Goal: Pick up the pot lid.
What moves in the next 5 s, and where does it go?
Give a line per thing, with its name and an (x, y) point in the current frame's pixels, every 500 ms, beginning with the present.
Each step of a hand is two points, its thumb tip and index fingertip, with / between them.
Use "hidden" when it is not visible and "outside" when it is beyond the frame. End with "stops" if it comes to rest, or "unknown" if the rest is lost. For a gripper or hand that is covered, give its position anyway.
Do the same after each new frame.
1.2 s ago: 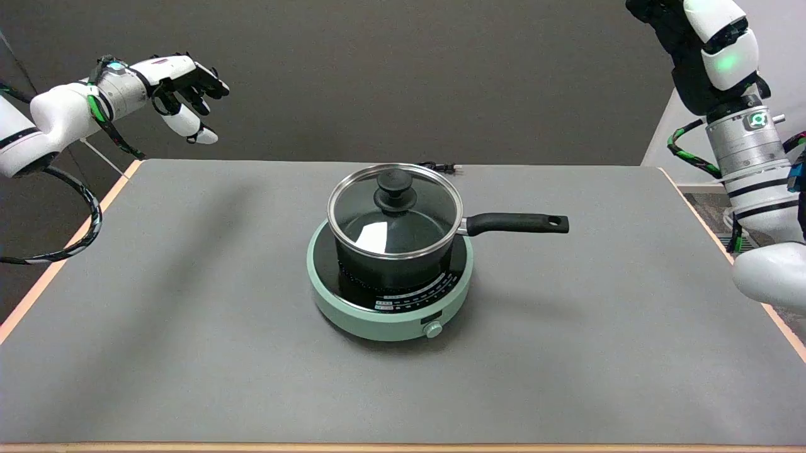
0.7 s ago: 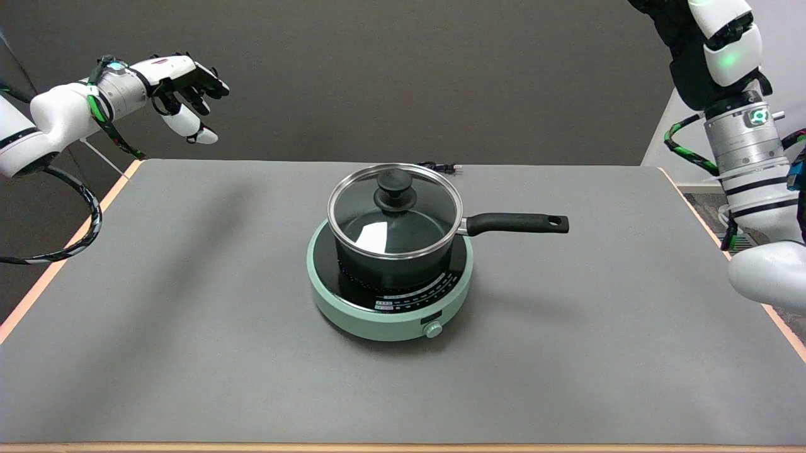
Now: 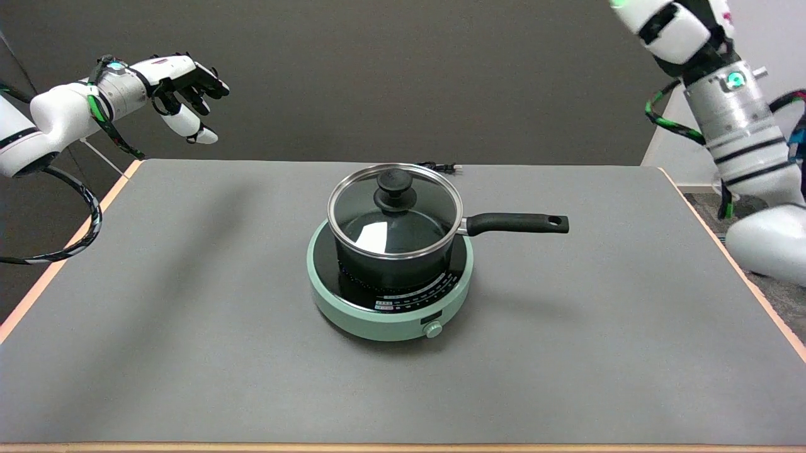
right robot hand: outside outside (383, 95)/(340, 20) (343, 157)/(290, 88) (352, 194)/(293, 136) (376, 210)/(318, 159) (387, 211)/(336, 171) (393, 206)/(350, 179) (398, 203)/(357, 181) (403, 201)/(364, 181) (405, 202)/(365, 185)

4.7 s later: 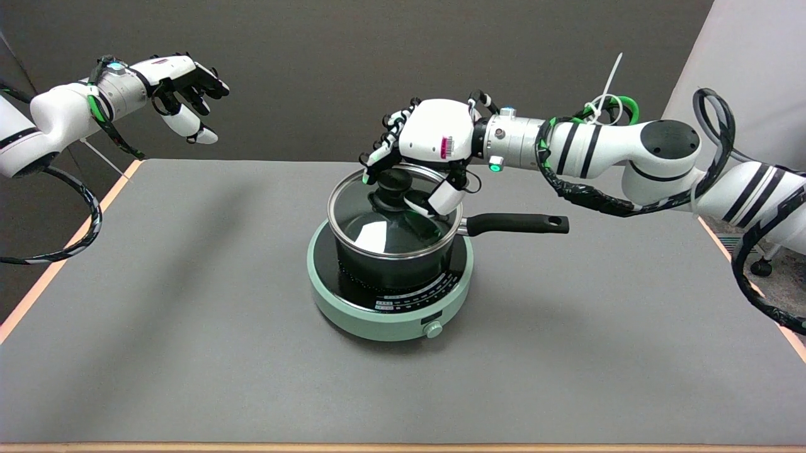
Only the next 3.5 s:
glass pot lid with black knob: (395, 209) (396, 209) (398, 212) (396, 211) (395, 204) (395, 187) (401, 163) (415, 133)
right robot hand: (405, 200)/(366, 181) (404, 202)/(365, 187) (403, 200)/(372, 193) (402, 198)/(375, 193) (403, 196)/(373, 188) (409, 186)/(378, 176) (419, 168)/(388, 156) (435, 142)/(406, 129)

